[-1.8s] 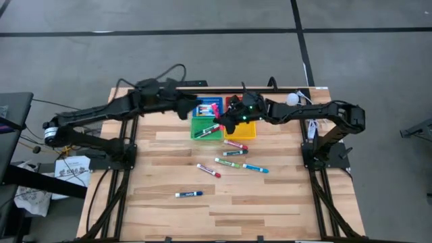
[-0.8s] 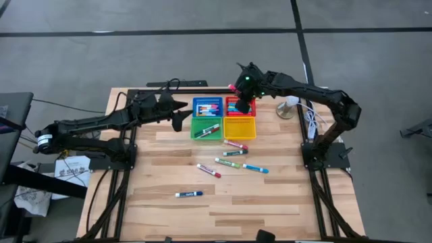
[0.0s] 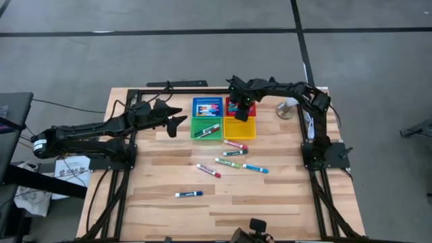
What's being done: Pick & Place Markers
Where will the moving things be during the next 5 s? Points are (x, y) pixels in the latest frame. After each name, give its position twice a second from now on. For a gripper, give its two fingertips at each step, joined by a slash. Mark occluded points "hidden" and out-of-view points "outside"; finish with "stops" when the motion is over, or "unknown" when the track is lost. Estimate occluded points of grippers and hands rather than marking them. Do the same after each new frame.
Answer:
robot's left gripper: (183, 110)/(187, 116) (183, 108)/(187, 114) (183, 108)/(187, 114) (183, 108)/(187, 114) (183, 109)/(187, 115) (186, 114)/(189, 121) (189, 127)/(191, 135) stops
robot's right gripper: (241, 108)/(242, 106) (241, 109)/(242, 106) (240, 111)/(241, 107) (237, 107)/(240, 100) (239, 115)/(241, 107) (256, 142)/(256, 133) (260, 160)/(261, 151) (257, 168)/(257, 161) (254, 170)/(254, 163) stops

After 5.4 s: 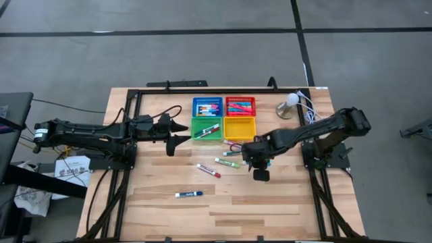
light blue marker: (257, 163) (246, 138) (237, 115) (237, 121) (239, 126) (239, 129) (239, 132) (239, 134) (239, 134) hidden hidden
robot's right gripper: (254, 166)/(254, 163) (244, 142)/(244, 139) (234, 118)/(234, 115) (233, 123)/(233, 120) (237, 131)/(238, 128) (235, 131)/(235, 129) (236, 135)/(237, 133) (236, 136)/(237, 129) (236, 131)/(237, 124) (235, 146)/(235, 137) (228, 164)/(228, 155)

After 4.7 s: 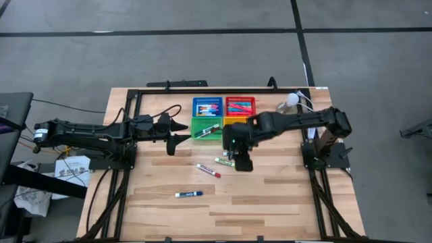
light green marker: (227, 163) (227, 163) (227, 163) (227, 163) (227, 163) (228, 162) (230, 159) (236, 146) (241, 122) (239, 115) (238, 122)
robot's right gripper: (234, 158)/(233, 148) (224, 165)/(225, 156) (224, 165)/(225, 157) (224, 167)/(225, 160) (226, 165)/(227, 158) (226, 163)/(226, 160) (228, 163)/(228, 160) (234, 153)/(234, 150) (241, 121)/(241, 118) (235, 118)/(236, 115) (237, 129)/(237, 127)

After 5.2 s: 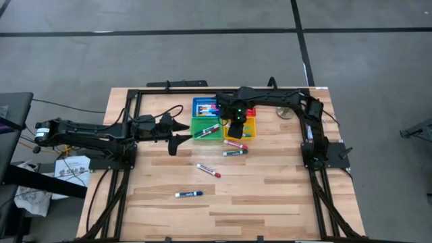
robot's right gripper: (236, 130)/(237, 127) (238, 127)/(238, 125) (236, 129)/(237, 127) (235, 129)/(236, 127) (236, 128)/(237, 125) (236, 129)/(237, 125) (238, 130)/(239, 126) (232, 160)/(231, 154) (231, 159)/(230, 154) (229, 158)/(228, 153) (226, 164)/(226, 161)

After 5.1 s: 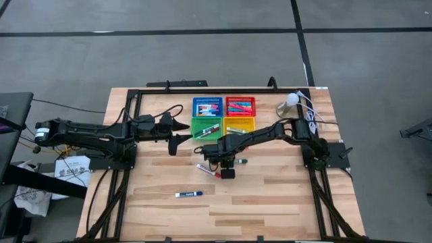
dark green marker: (235, 161) (235, 163) (239, 161) (237, 122) (238, 121) (240, 125) (240, 129) stops
robot's right gripper: (226, 164)/(226, 162) (225, 166)/(225, 163) (231, 163)/(229, 161) (226, 125)/(226, 122) (229, 118)/(229, 115) (231, 126)/(231, 123) (231, 131)/(231, 129) (228, 130)/(228, 128) (229, 131)/(230, 125) (234, 133)/(234, 125) (256, 152)/(255, 143)

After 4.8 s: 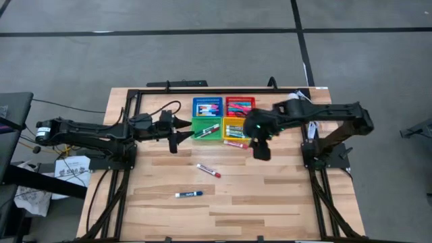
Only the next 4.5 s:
robot's left gripper: (193, 124)/(195, 132) (195, 135)/(195, 144) (209, 154)/(209, 165) (210, 163)/(210, 174) (207, 162)/(207, 172) (203, 161)/(202, 170) (202, 162)/(201, 171) (202, 161)/(201, 170) (203, 161)/(203, 170) (204, 164)/(203, 170)
robot's right gripper: (249, 146)/(249, 137) (262, 145)/(263, 136) (272, 152)/(272, 145) (272, 156)/(272, 150) stops

